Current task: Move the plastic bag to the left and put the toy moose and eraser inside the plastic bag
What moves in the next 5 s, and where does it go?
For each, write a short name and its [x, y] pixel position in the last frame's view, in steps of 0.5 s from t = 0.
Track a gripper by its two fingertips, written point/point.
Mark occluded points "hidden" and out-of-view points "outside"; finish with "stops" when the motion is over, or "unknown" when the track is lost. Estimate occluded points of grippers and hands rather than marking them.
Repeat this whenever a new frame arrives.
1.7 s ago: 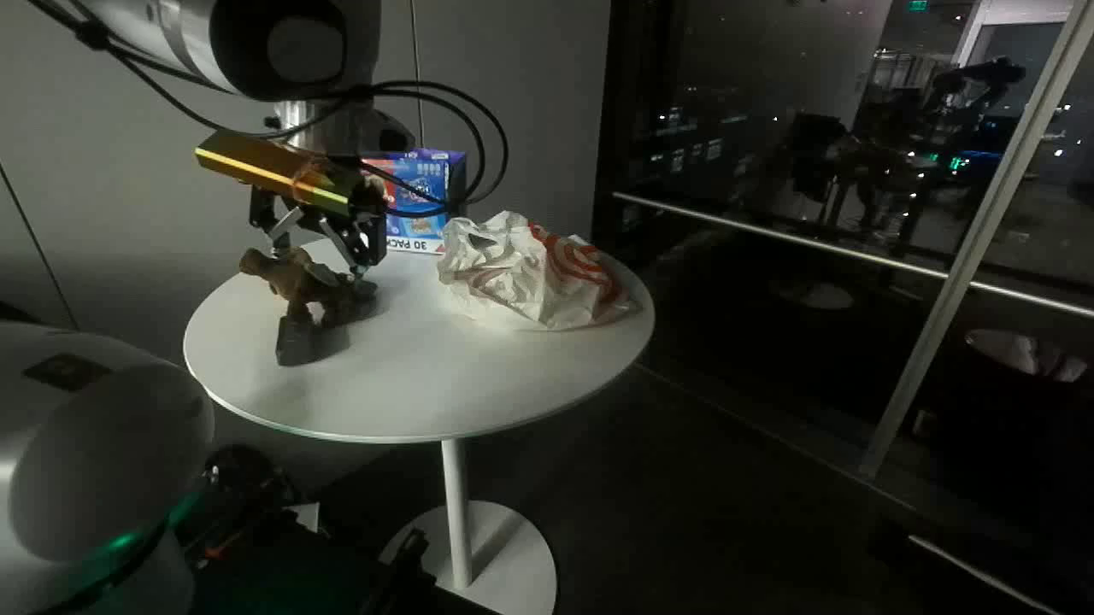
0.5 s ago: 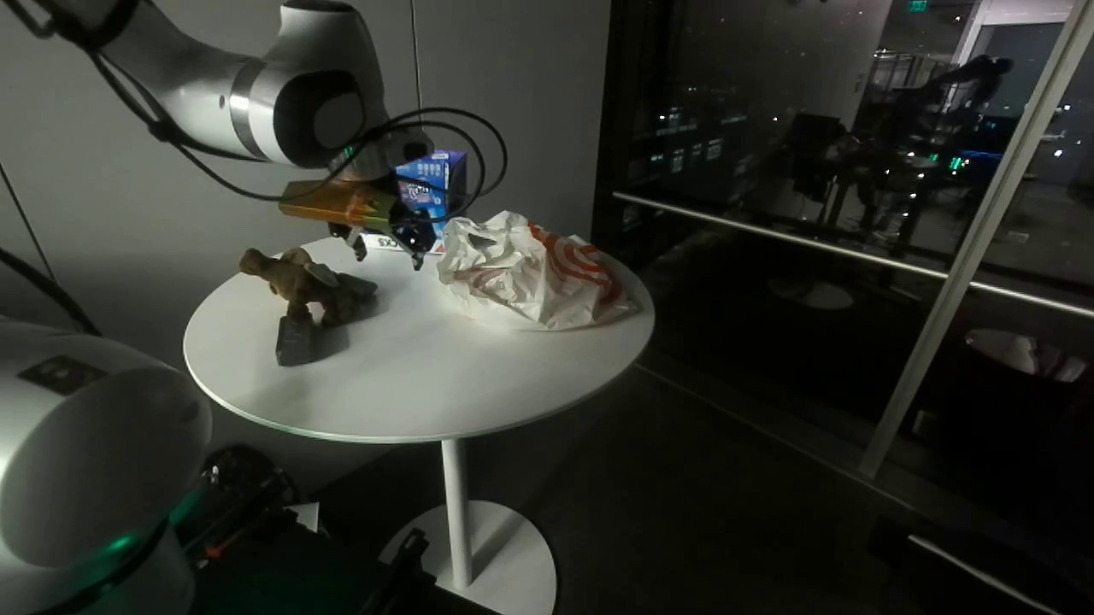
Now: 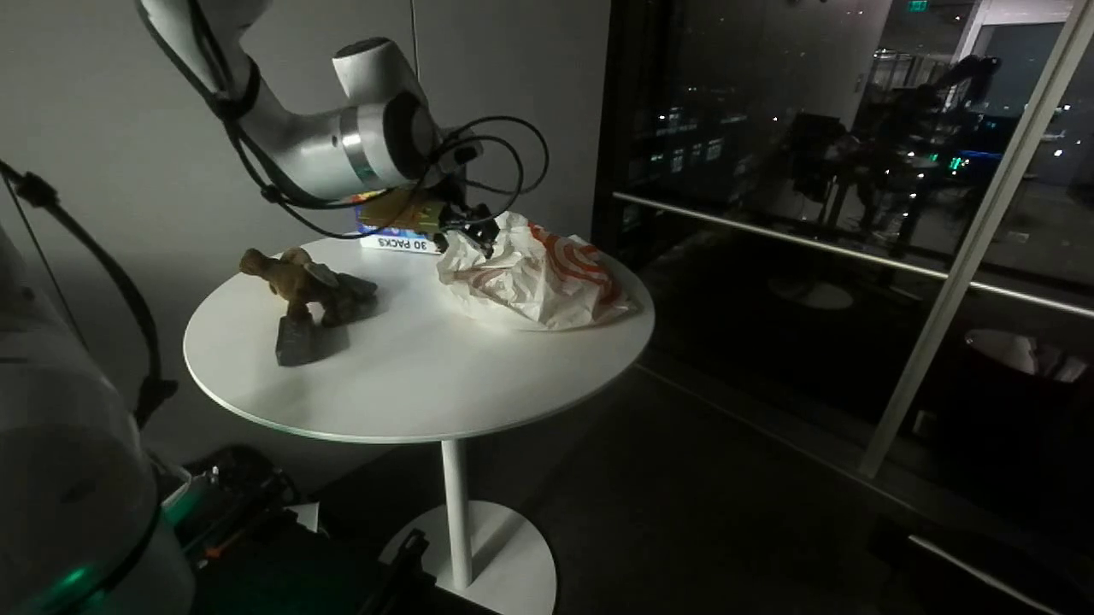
gripper: [488, 254]/[446, 250] [478, 244]/[442, 241] [495, 264]/[462, 262] [516, 267]/[486, 267] [517, 275]/[492, 275] [513, 272]/[499, 273] [501, 270]/[499, 270] [495, 270]/[482, 274] [508, 262]/[492, 264] [527, 263]/[513, 263] [533, 273]/[518, 272]

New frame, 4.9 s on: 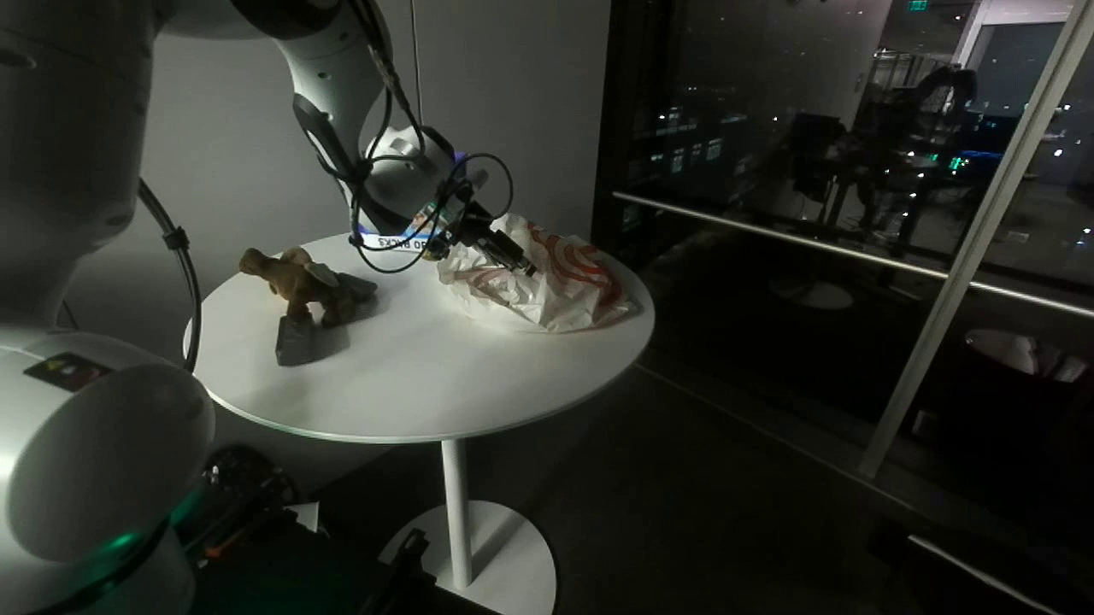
white and red plastic bag: [532, 278] [532, 278] [532, 278] [529, 279] [518, 284] [515, 287] [506, 287] [498, 287] [487, 295] [477, 302] [477, 301]
gripper: [533, 272]/[519, 271] [532, 274]/[516, 271] [535, 280]/[526, 278] [521, 282]/[520, 282] [512, 270]/[509, 271] [521, 250]/[519, 251] [491, 257]/[489, 257] [475, 247]/[473, 247] [473, 268]/[454, 267] [453, 252]/[402, 244] [396, 226]/[337, 214]

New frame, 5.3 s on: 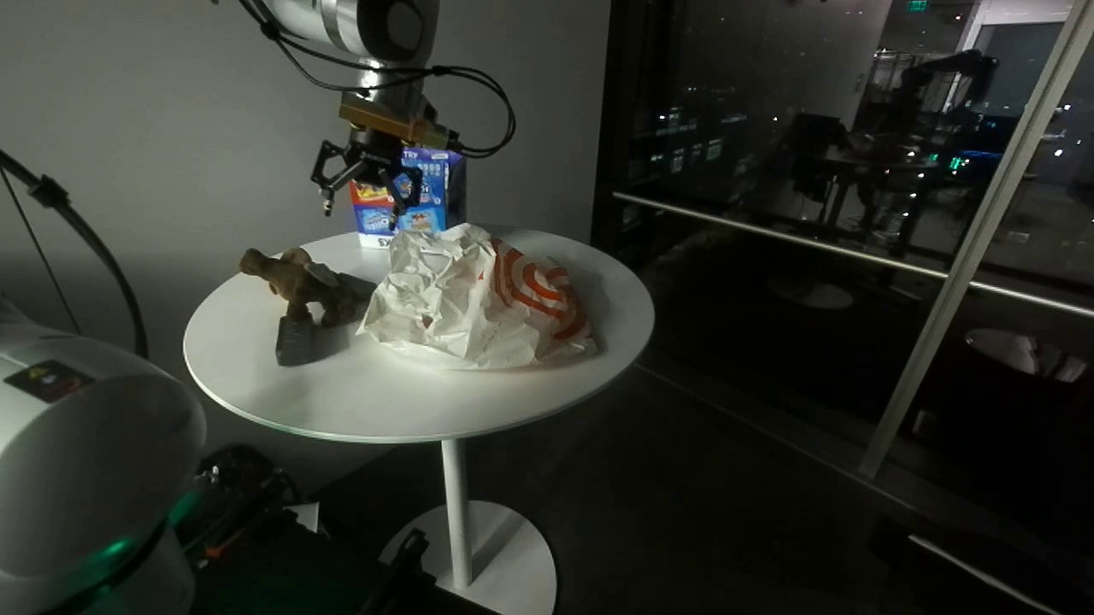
brown toy moose: [309, 287] [309, 287] [309, 287] [309, 287] [309, 287] [310, 286] [313, 281] [326, 251] [340, 222] [342, 203] [323, 206]
gripper: [392, 230]/[333, 218] [395, 250]/[340, 240] [349, 269]/[296, 264] [343, 262]/[297, 268] [337, 282]/[293, 287] [332, 292]/[305, 295] [324, 290]/[317, 291] [333, 271]/[324, 271] [352, 224]/[343, 224] [352, 199]/[343, 198] [309, 202]/[299, 199]

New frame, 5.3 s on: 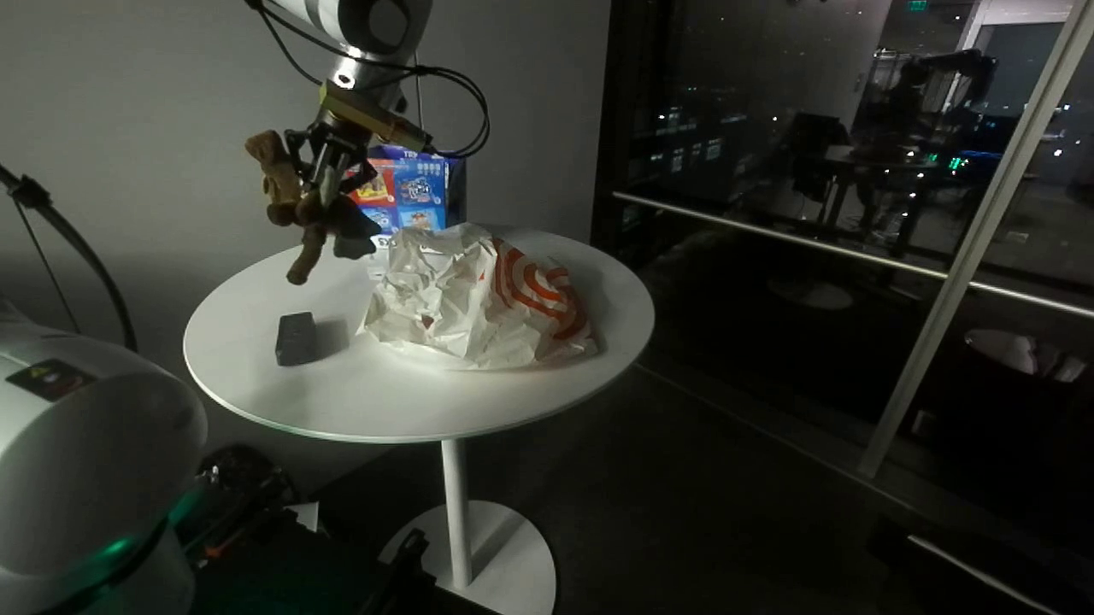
white and red plastic bag: [477, 301] [477, 301] [479, 301] [481, 303] [482, 306] [484, 307] [493, 315] stops
brown toy moose: [313, 208] [348, 245] [366, 233] [384, 239] [408, 258] [409, 267] [418, 282] [429, 296] stops
gripper: [319, 212]/[308, 209] [355, 248]/[346, 245] [370, 232]/[362, 230] [386, 240]/[378, 238] [416, 255]/[409, 254] [418, 265]/[410, 264] [425, 284]/[417, 283] [446, 284]/[431, 286] [449, 273]/[408, 275] [405, 249]/[351, 242] [347, 288]/[291, 278]

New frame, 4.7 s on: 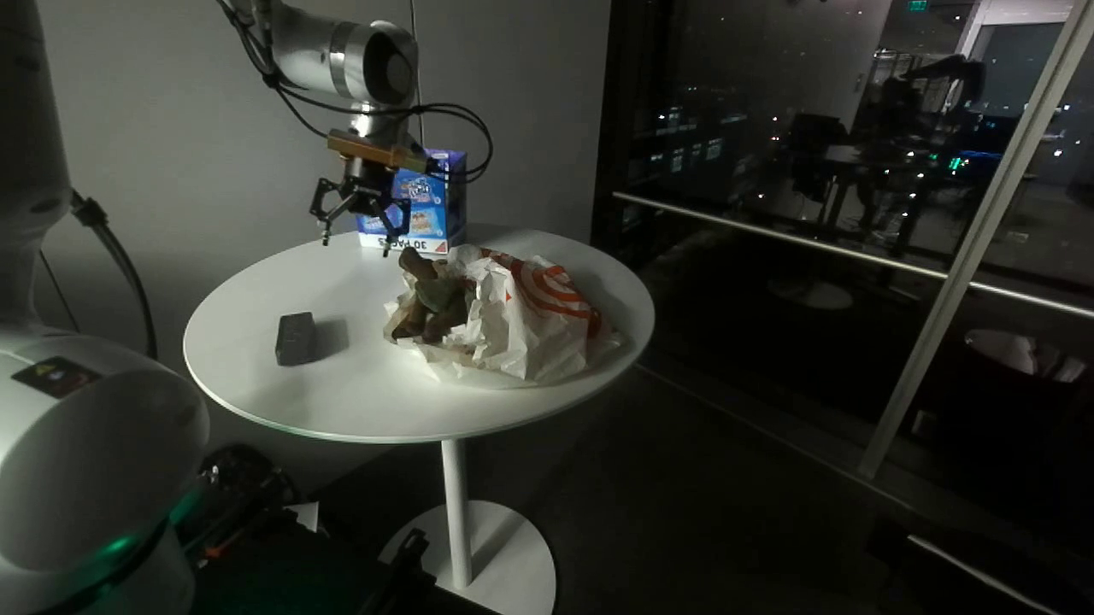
dark grey eraser: [296, 338] [296, 338] [304, 337] [314, 336] [324, 325] [338, 307] [362, 305] [386, 304] [408, 302] [432, 296] [425, 287]
gripper: [386, 257]/[331, 248] [337, 301]/[281, 293] [330, 324]/[275, 325] [340, 333]/[289, 341] [335, 333]/[302, 338] [365, 292]/[331, 295] [408, 293]/[375, 292] [413, 311]/[385, 308] [429, 315]/[403, 312] [465, 302]/[440, 299] [449, 303]/[424, 295]

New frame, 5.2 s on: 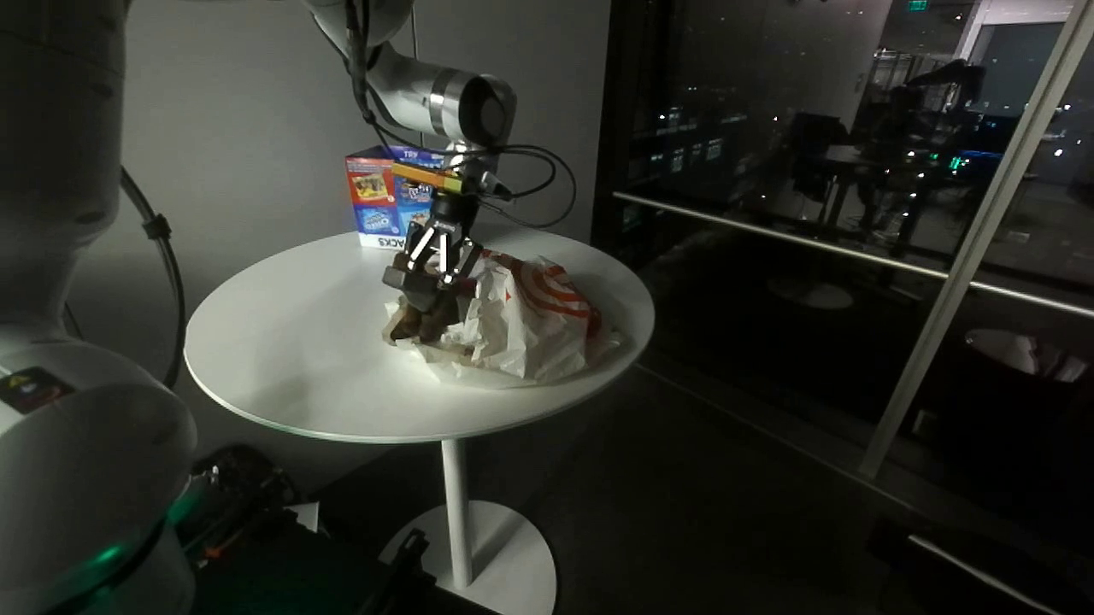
dark grey eraser: [415, 284] [433, 291] [446, 296] stops
gripper: [441, 298]/[417, 289] [445, 305]/[421, 295] [475, 308]/[453, 299] [473, 302]/[439, 286] [437, 284]/[397, 264] [402, 300]/[355, 281] [380, 318]/[330, 307] [395, 310]/[345, 308] [401, 306]/[350, 306] [413, 312]/[363, 316] [418, 322]/[369, 325]

